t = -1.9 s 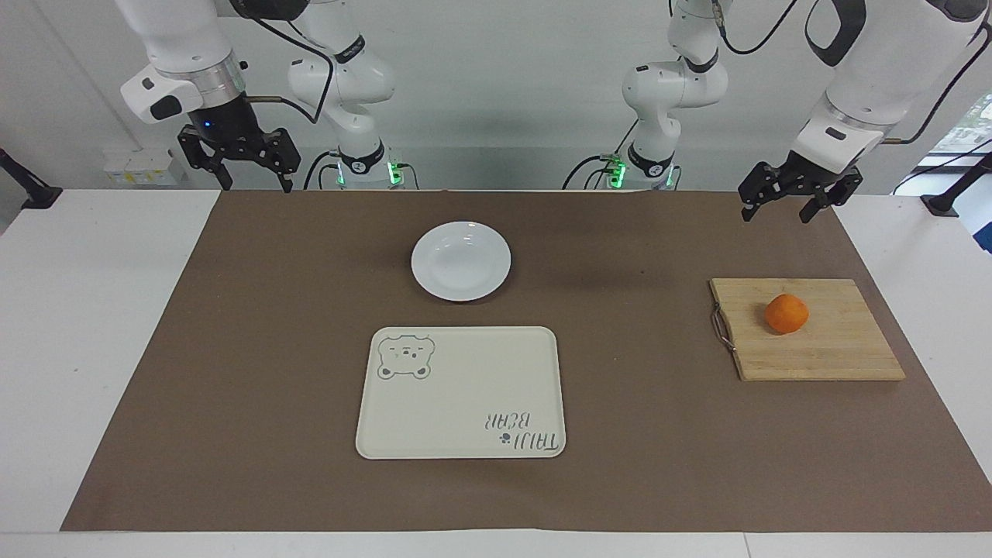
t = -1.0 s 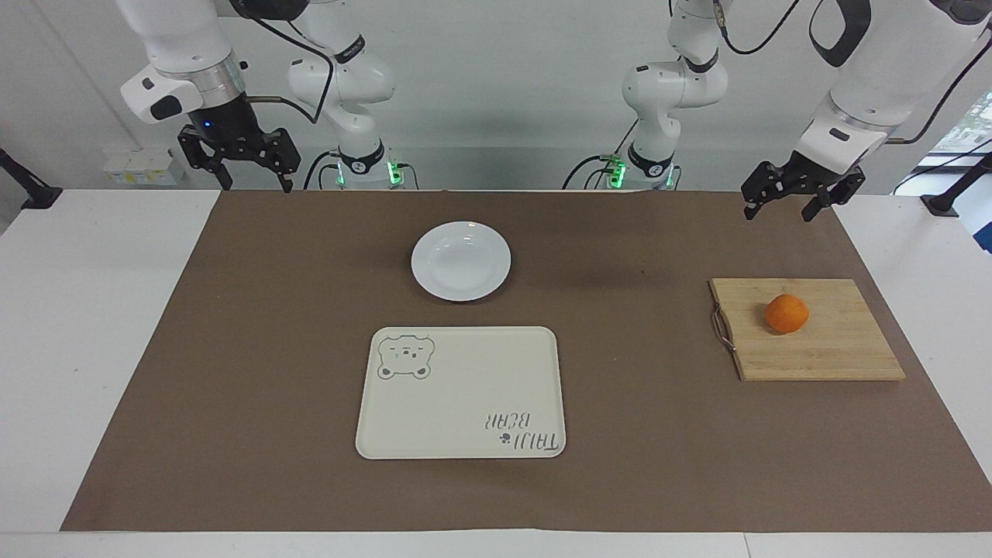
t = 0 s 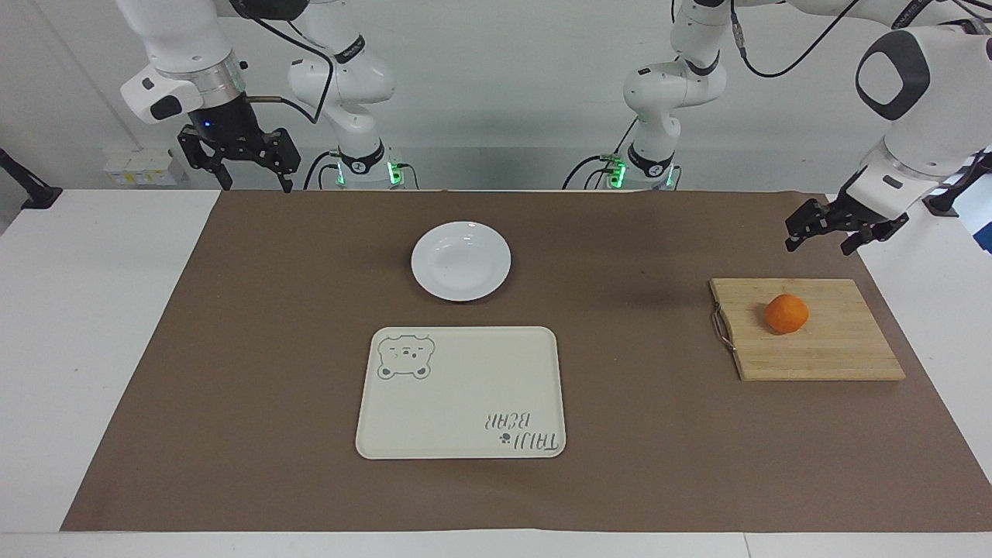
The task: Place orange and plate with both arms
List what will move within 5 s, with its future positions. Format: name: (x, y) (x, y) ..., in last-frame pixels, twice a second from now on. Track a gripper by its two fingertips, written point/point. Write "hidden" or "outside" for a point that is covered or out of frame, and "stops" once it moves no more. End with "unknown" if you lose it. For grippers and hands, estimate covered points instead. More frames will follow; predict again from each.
orange: (786, 313) (786, 313) (786, 313) (786, 313) (787, 313) (812, 295) (807, 271) (770, 261) (697, 252) (604, 241) (527, 251)
robot's left gripper: (793, 246)/(844, 249) (813, 277)/(863, 281) (786, 305)/(831, 308) (772, 316)/(813, 318) (770, 320)/(802, 322) (792, 304)/(827, 305) (789, 272)/(828, 273) (749, 263)/(789, 263) (681, 260)/(721, 258) (583, 246)/(622, 242) (500, 258)/(535, 254)

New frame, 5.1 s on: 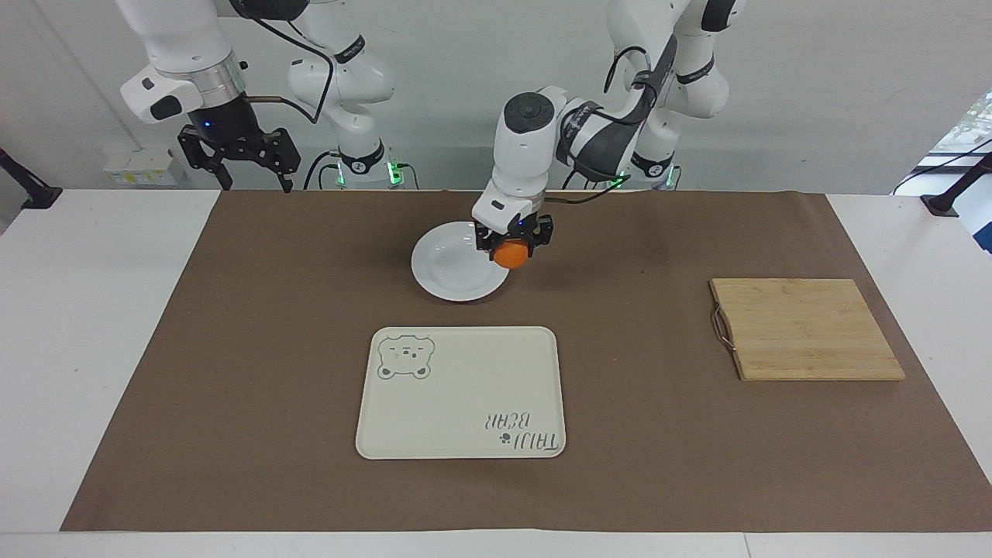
orange: (511, 253) (479, 255) (461, 256) stops
robot's left gripper: (490, 260)/(525, 257) (460, 266)/(492, 263) (441, 259)/(472, 257) (451, 263)/(490, 259) (520, 282)/(563, 279) (622, 292)/(668, 291) (711, 264)/(761, 267) (748, 234)/(801, 236) (752, 220)/(806, 222) (754, 211)/(808, 213) (754, 211)/(808, 213)
robot's right gripper: (230, 185)/(286, 188) (230, 185)/(286, 188) (230, 185)/(286, 188) (230, 185)/(286, 188) (230, 185)/(286, 188) (221, 180)/(277, 183) (252, 186)/(305, 184) (320, 224)/(363, 212) (361, 251)/(395, 233) (389, 262)/(417, 242) (401, 268)/(425, 249)

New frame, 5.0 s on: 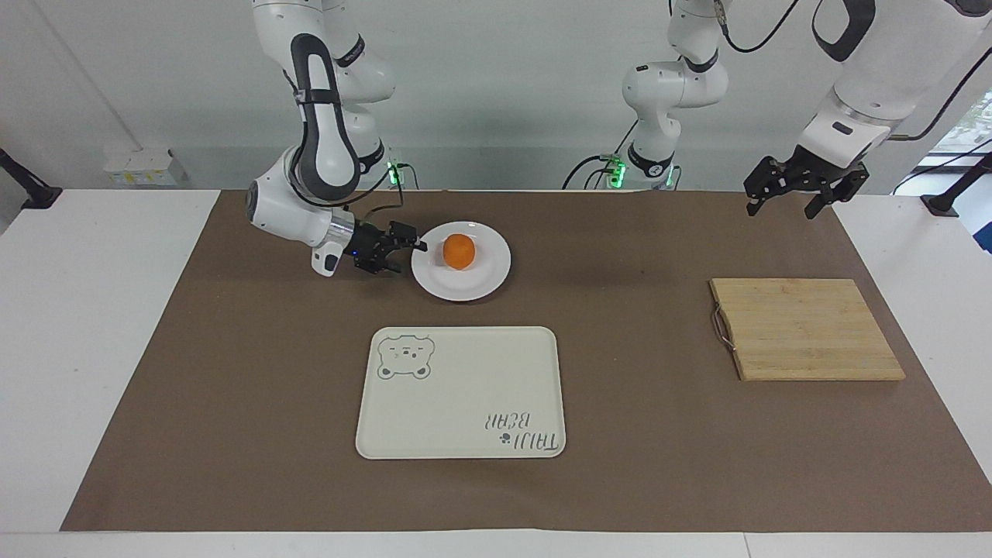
orange: (459, 251) (459, 251) (459, 251) (461, 250) (464, 251) (472, 254) (473, 280) (471, 319) (470, 363) stops
white plate: (460, 260) (460, 260) (460, 260) (463, 260) (466, 260) (472, 263) (474, 291) (472, 333) (471, 374) stops
robot's right gripper: (401, 268)/(425, 249) (410, 262)/(432, 245) (411, 259)/(432, 243) (424, 253)/(428, 250) (426, 251)/(427, 250) (434, 252)/(435, 252) (435, 272)/(436, 271) (431, 308)/(432, 308) (430, 347)/(431, 346) stops

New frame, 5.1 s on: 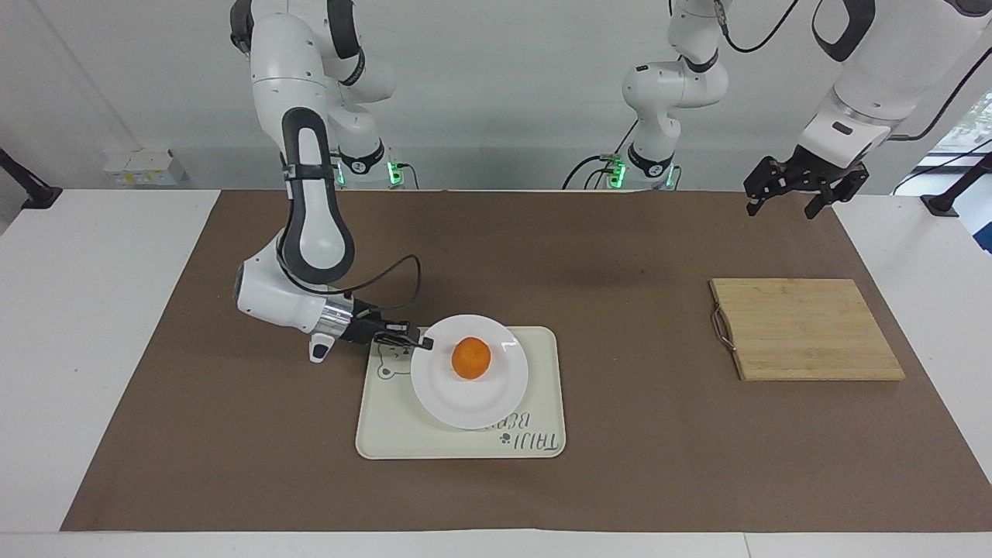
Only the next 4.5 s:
robot's right gripper: (429, 345)/(430, 345) (406, 347)/(423, 344) (368, 350)/(401, 341) (320, 328)/(366, 323) (264, 287)/(313, 287) (221, 231)/(273, 234) (199, 186)/(257, 191) (210, 184)/(266, 189) (221, 175)/(277, 179) (232, 182)/(289, 185)

